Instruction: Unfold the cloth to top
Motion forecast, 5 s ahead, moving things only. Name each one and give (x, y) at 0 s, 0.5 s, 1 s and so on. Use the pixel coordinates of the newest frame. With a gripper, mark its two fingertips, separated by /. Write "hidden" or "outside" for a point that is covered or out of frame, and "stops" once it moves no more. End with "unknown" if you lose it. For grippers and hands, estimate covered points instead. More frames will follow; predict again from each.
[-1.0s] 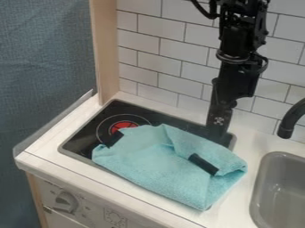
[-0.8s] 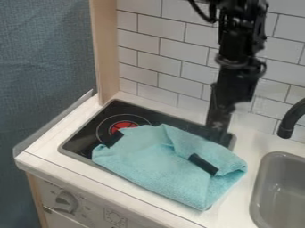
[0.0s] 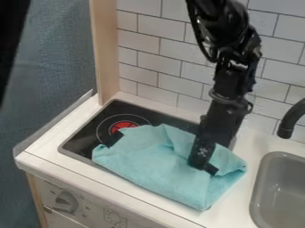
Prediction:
light blue cloth: (172, 164) (172, 164) (172, 163) (172, 163) (172, 163) (173, 163) (179, 161) (182, 158) (181, 159) stops
black robot gripper: (195, 167)/(206, 157) (197, 173)/(208, 161) (199, 172)/(210, 159) (201, 165)/(206, 160) (201, 165)/(206, 160) (204, 161)/(209, 157) (217, 143)/(221, 139) (217, 131)/(221, 128) (219, 139)/(223, 136) stops

